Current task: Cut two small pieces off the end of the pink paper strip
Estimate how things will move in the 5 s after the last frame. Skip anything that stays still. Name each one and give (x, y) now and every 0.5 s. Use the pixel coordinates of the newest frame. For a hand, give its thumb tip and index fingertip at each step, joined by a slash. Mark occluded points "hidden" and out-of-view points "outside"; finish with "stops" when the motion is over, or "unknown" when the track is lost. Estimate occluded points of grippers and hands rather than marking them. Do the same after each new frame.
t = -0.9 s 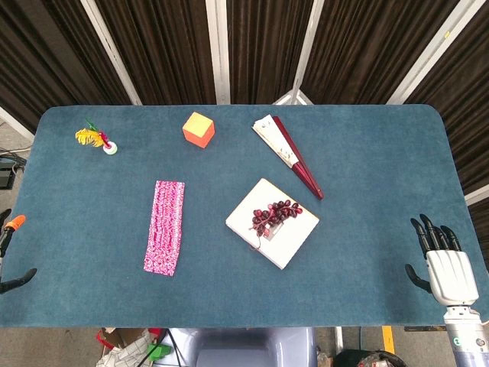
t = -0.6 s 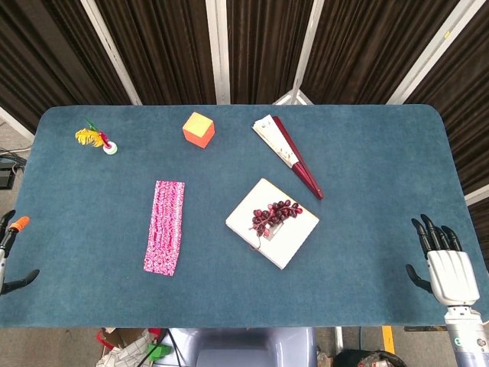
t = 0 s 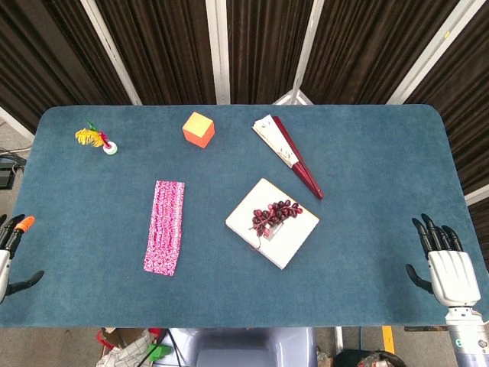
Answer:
pink patterned card: (160, 264) (160, 264) (160, 264) (160, 264) (160, 264) (160, 264) (160, 264) (159, 264) (149, 266) (132, 264) (110, 266)
left robot hand: (43, 271)/(33, 219) (44, 273)/(36, 222) (60, 263)/(71, 232) (93, 270)/(109, 250) (123, 279)/(140, 257) (140, 283)/(157, 263) (144, 286)/(160, 265) (143, 286)/(160, 265) (132, 288)/(149, 268) (116, 288)/(132, 267) (94, 289)/(109, 268)
right robot hand: (408, 265)/(413, 219) (404, 264)/(410, 218) (407, 264)/(413, 217) (409, 262)/(416, 216) (410, 261)/(418, 216) (411, 261)/(420, 215) stops

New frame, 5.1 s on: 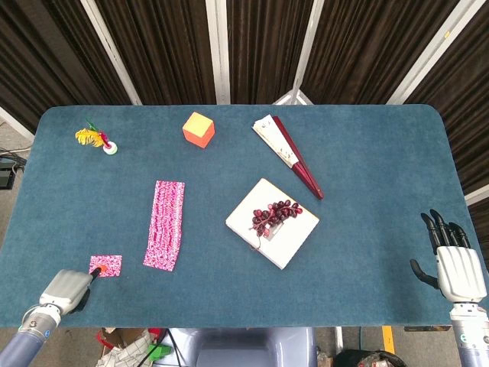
pink patterned card: (160, 258) (160, 258) (160, 258) (160, 258) (160, 258) (160, 265) (157, 279) (156, 289) (156, 295) stops
left robot hand: (89, 290)/(105, 268) (86, 285)/(100, 262) (110, 276)/(128, 252) (131, 276)/(149, 253) (140, 278)/(157, 256) (141, 285)/(158, 263) (137, 299)/(154, 275) (135, 310)/(154, 287) (134, 315)/(154, 291) (124, 307)/(143, 267) (74, 288)/(79, 236)
right robot hand: (412, 260)/(423, 214) (411, 260)/(421, 214) (413, 260)/(423, 214) (416, 260)/(427, 213) (419, 259)/(431, 213) (420, 258)/(433, 212) (420, 258)/(434, 212) (421, 258)/(435, 212) (421, 258)/(435, 212) (419, 259)/(433, 212) (416, 260)/(428, 213)

